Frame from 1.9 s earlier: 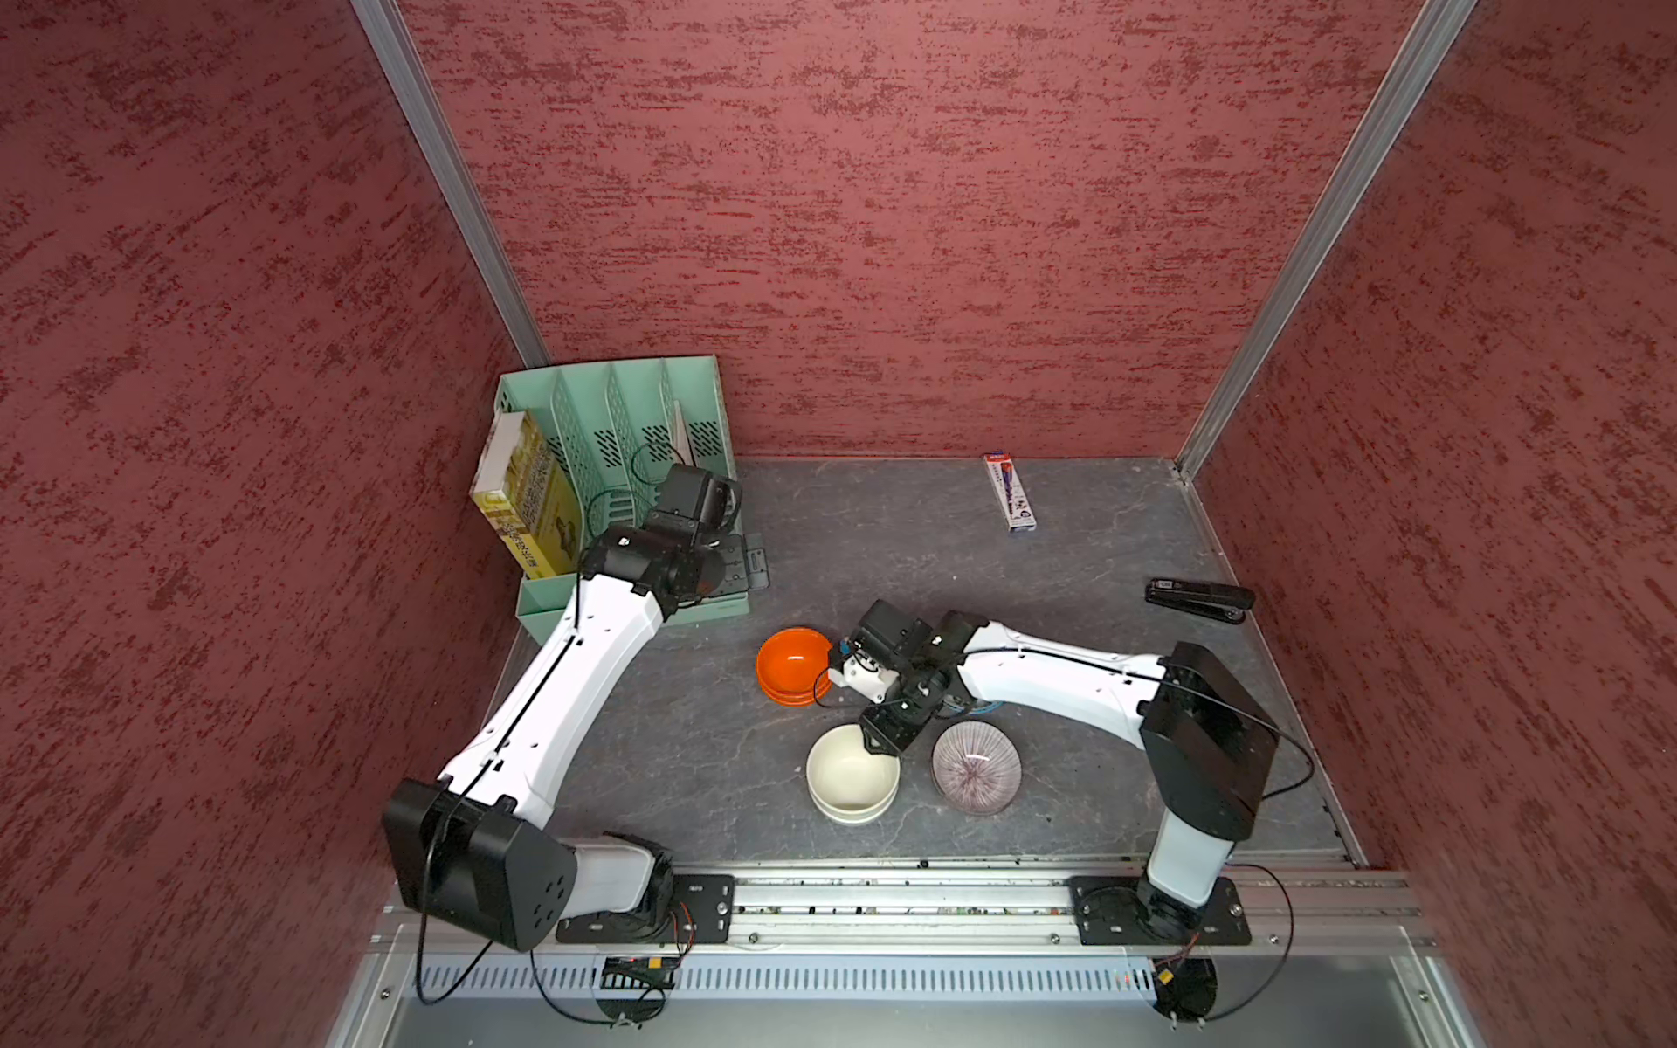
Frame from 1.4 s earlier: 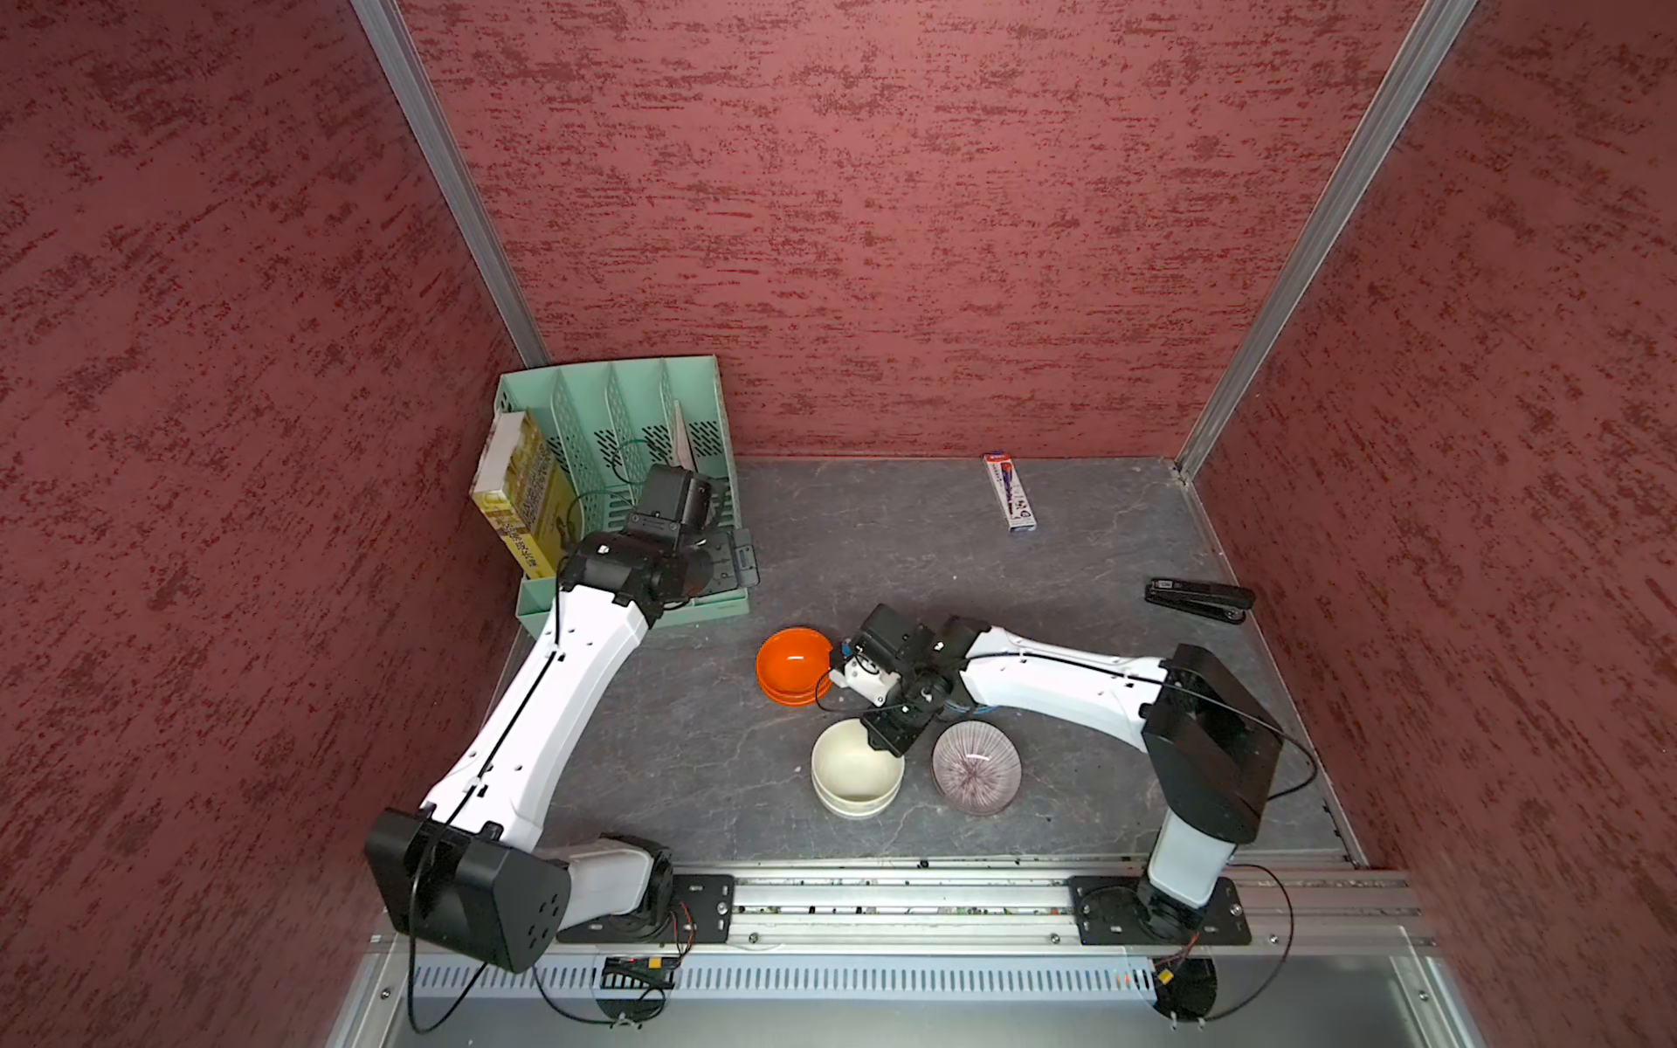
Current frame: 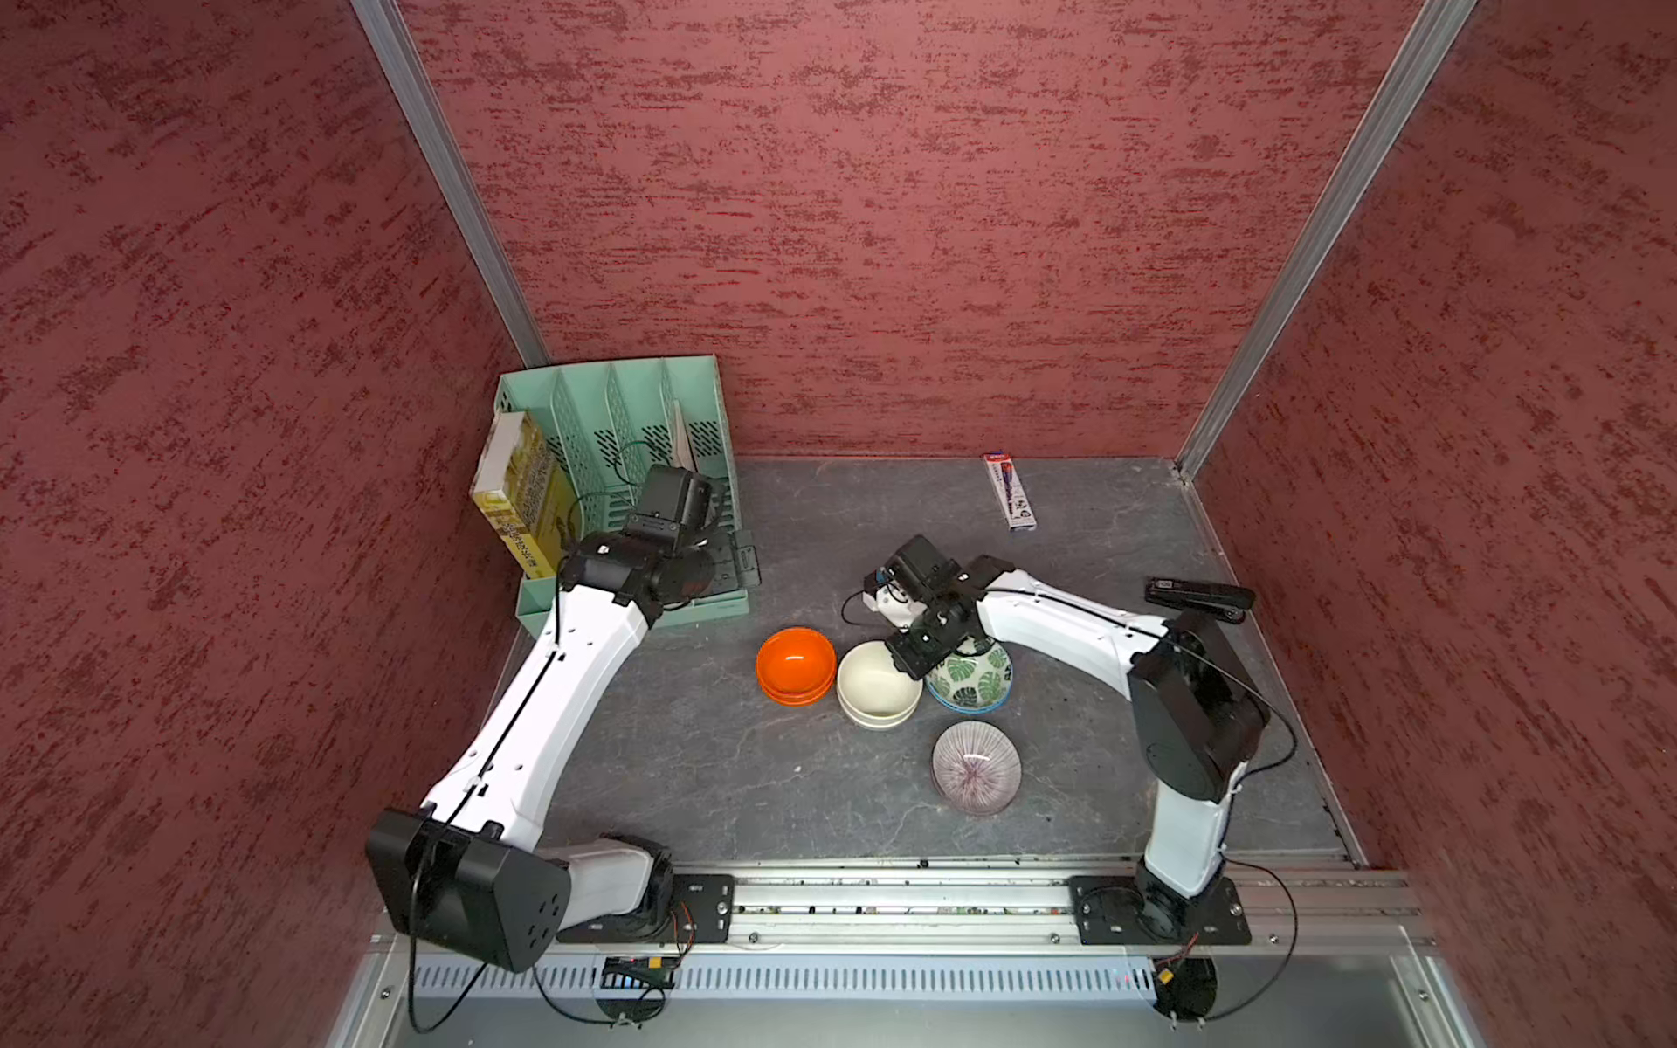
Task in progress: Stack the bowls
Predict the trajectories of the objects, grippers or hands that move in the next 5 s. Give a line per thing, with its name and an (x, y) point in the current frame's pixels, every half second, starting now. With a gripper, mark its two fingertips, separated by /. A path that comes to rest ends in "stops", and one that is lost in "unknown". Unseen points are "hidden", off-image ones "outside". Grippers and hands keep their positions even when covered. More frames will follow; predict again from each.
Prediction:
robot's left gripper: (679, 577)/(748, 562) (680, 576)/(749, 562) (678, 576)/(747, 561) (677, 576)/(746, 561) (683, 576)/(752, 562) (712, 566)/(780, 557) (717, 555)/(785, 546) stops
robot's right gripper: (900, 664)/(907, 659) (902, 649)/(908, 644) (902, 646)/(909, 641) (898, 642)/(911, 633) (899, 621)/(931, 602) (1002, 691)/(1053, 680) (997, 758)/(1051, 751) (989, 751)/(1018, 748) (994, 750)/(1009, 748) (1008, 737)/(1021, 736) (990, 743)/(1026, 738)

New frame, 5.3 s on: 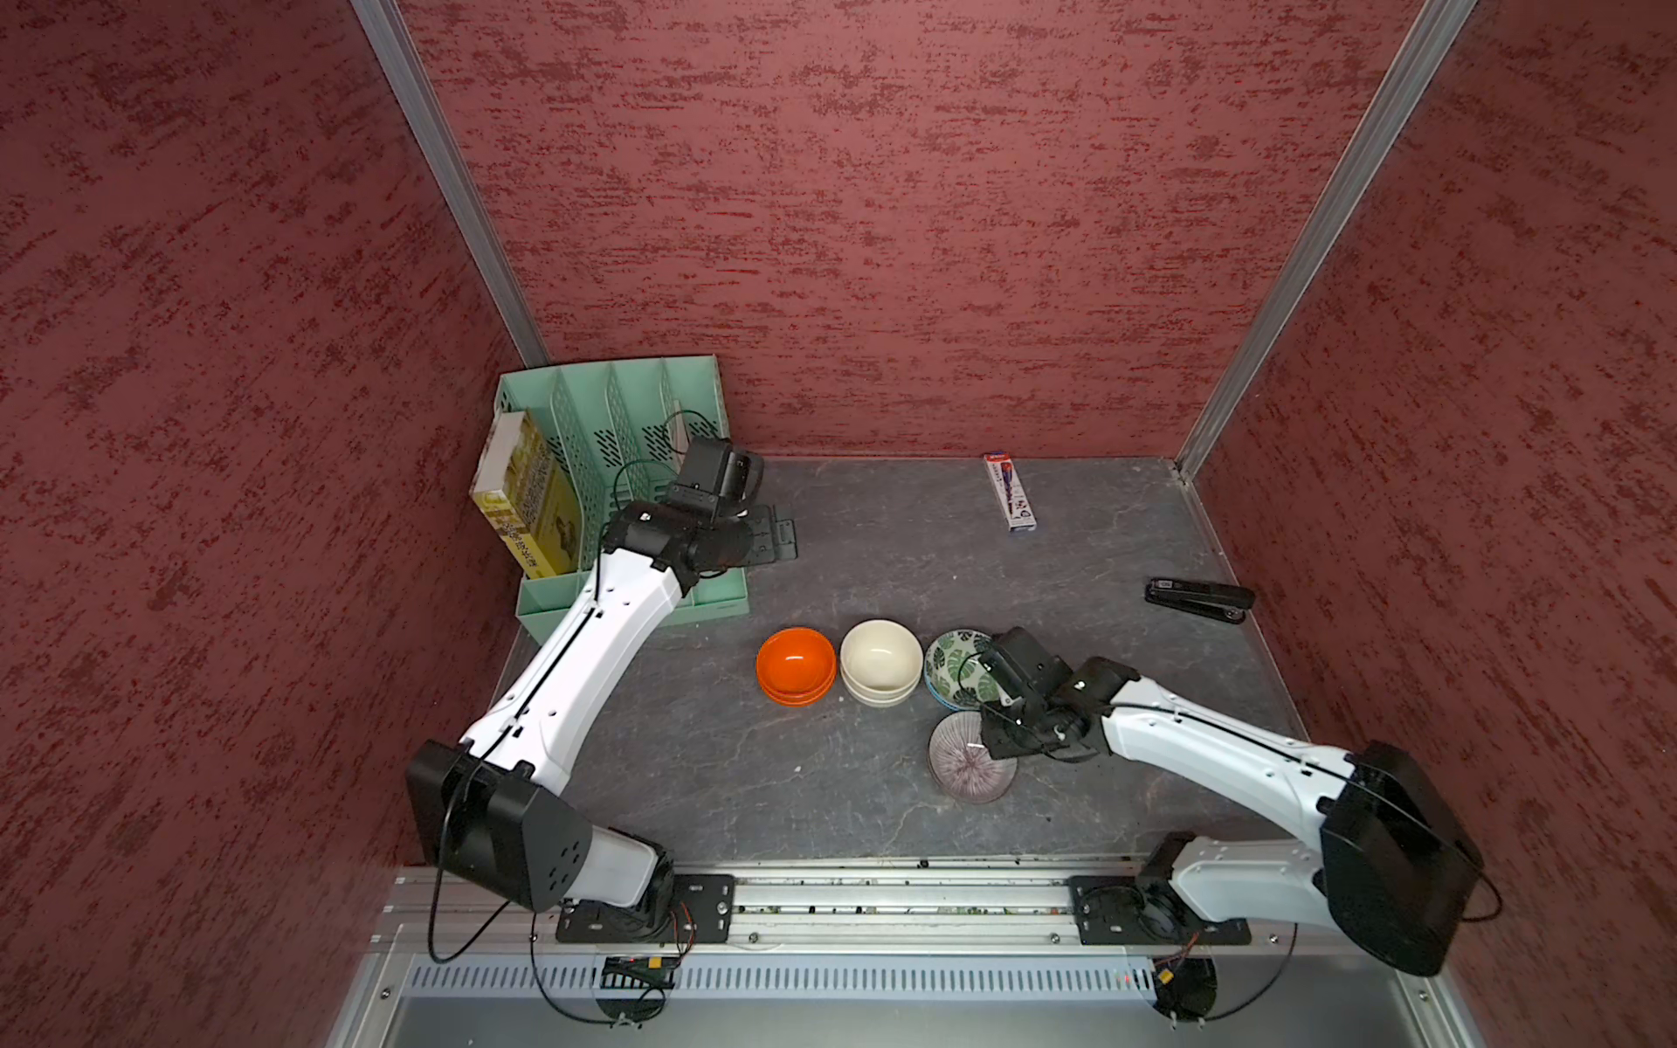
pink patterned bowl: (972, 755) (972, 748) (972, 741) (1027, 663) (1051, 661) stops
robot's left gripper: (721, 544)/(789, 534) (720, 544)/(787, 534) (719, 543)/(787, 534) (719, 541)/(786, 531) (719, 538)/(787, 528) (719, 538)/(787, 528) (715, 537)/(783, 526) (714, 537)/(782, 526) (713, 537)/(780, 526) (698, 534)/(763, 519) (664, 585)/(727, 571)
robot's right gripper: (984, 738)/(1010, 735) (982, 740)/(993, 738) (988, 747)/(998, 745) (1050, 662)/(1060, 663) (1095, 666)/(1104, 670) (1086, 668)/(1095, 672) (1083, 671)/(1092, 675) (1082, 673)/(1090, 677) (1071, 666)/(1101, 680) (1081, 598)/(1139, 621) (1096, 595)/(1161, 605)

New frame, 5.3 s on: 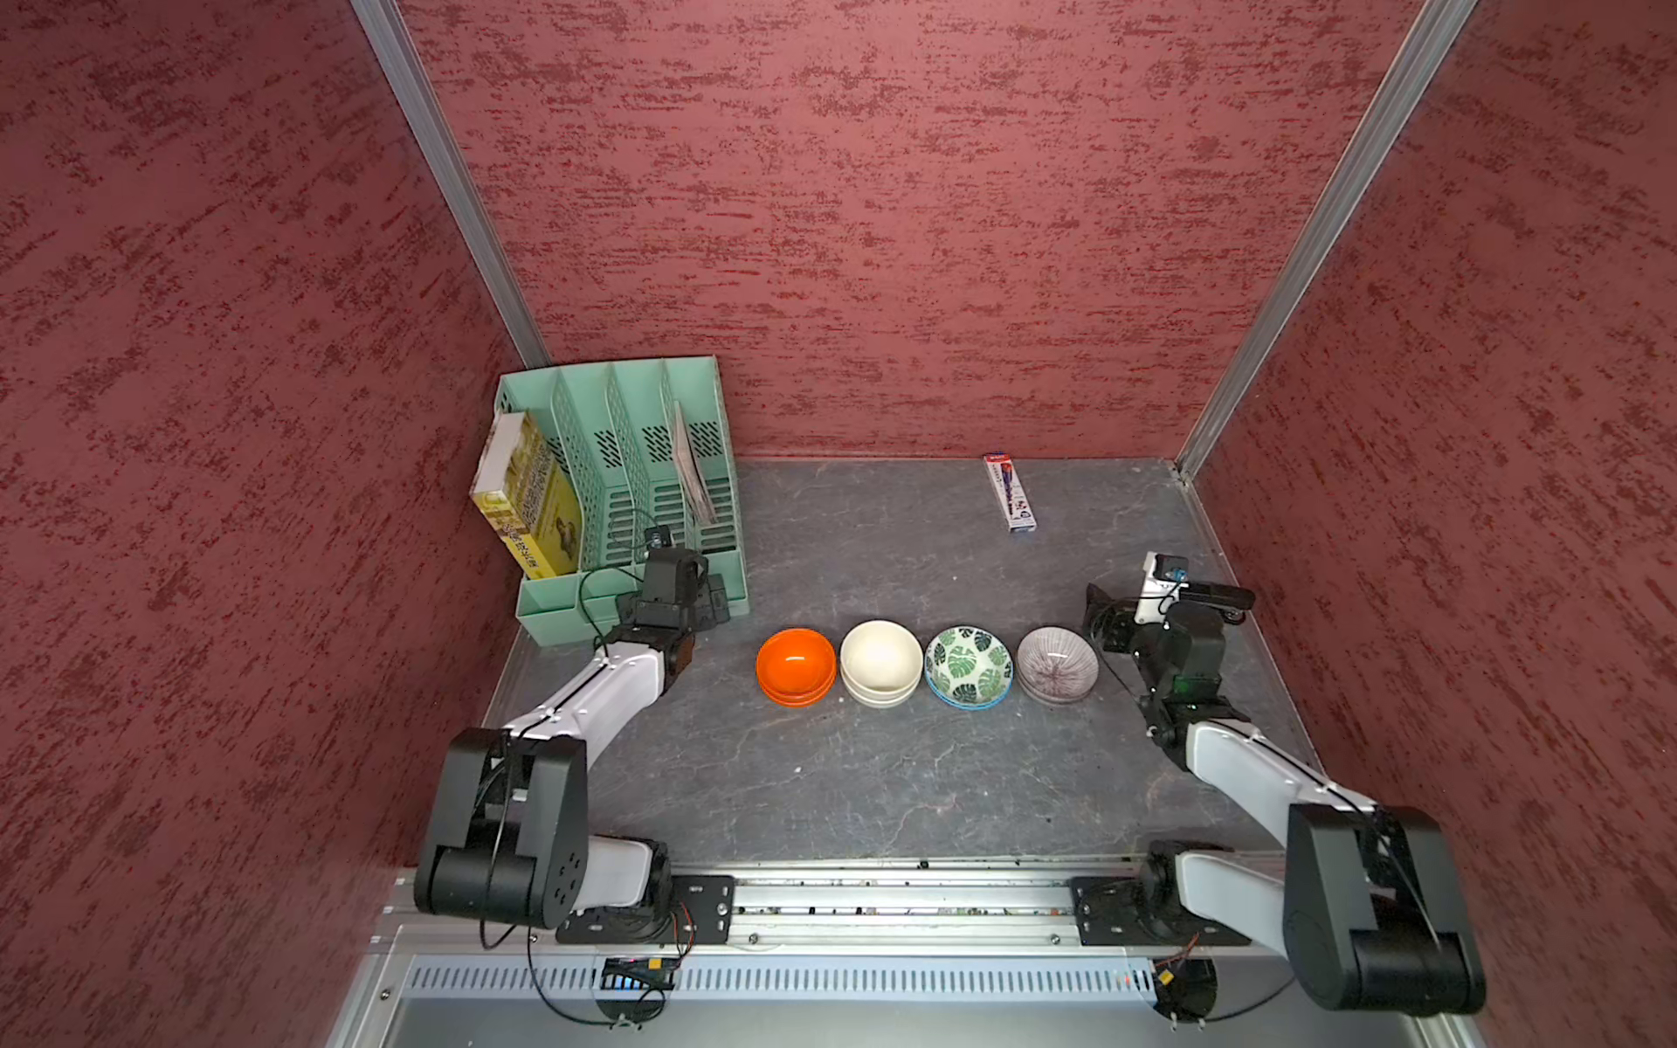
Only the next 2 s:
robot's right gripper: (1093, 585)/(1157, 593) (1086, 583)/(1149, 588) (1071, 596)/(1132, 596) (1066, 589)/(1127, 587) (1061, 585)/(1121, 583)

